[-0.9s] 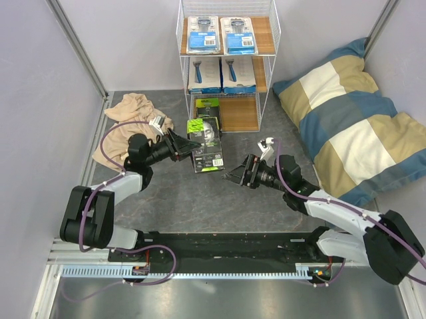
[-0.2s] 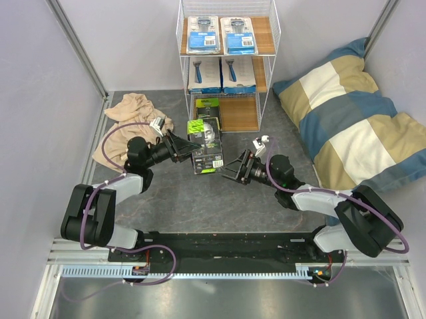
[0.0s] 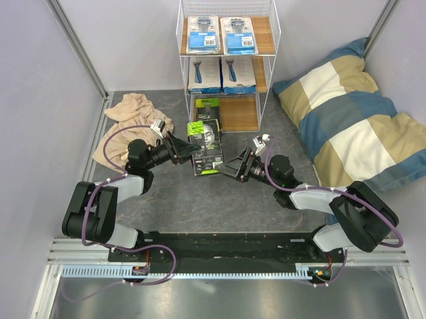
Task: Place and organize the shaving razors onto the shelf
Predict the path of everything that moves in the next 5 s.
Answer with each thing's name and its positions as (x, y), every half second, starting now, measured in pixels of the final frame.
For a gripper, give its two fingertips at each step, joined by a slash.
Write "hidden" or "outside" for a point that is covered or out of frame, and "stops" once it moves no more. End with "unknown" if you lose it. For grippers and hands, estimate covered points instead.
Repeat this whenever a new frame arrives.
black and green razor box: (206, 148) (206, 148) (211, 148) (224, 145) (233, 138) (235, 129) (233, 121) stops
robot's left gripper: (200, 151)/(201, 147) (200, 150)/(200, 146) (195, 151)/(201, 144) (177, 155)/(191, 148) (176, 159)/(191, 152) (176, 162)/(191, 156) (177, 164)/(191, 158) (178, 168)/(192, 161) (179, 168)/(192, 162) (180, 171)/(193, 165) (180, 171)/(193, 165)
robot's right gripper: (216, 167)/(221, 171) (217, 166)/(219, 169) (220, 166)/(223, 170) (233, 161)/(237, 166) (242, 147)/(246, 153) (242, 139)/(246, 145) (240, 132)/(244, 139) (239, 128)/(243, 135) (239, 127)/(247, 138) (243, 132)/(252, 142) (243, 130)/(248, 136)

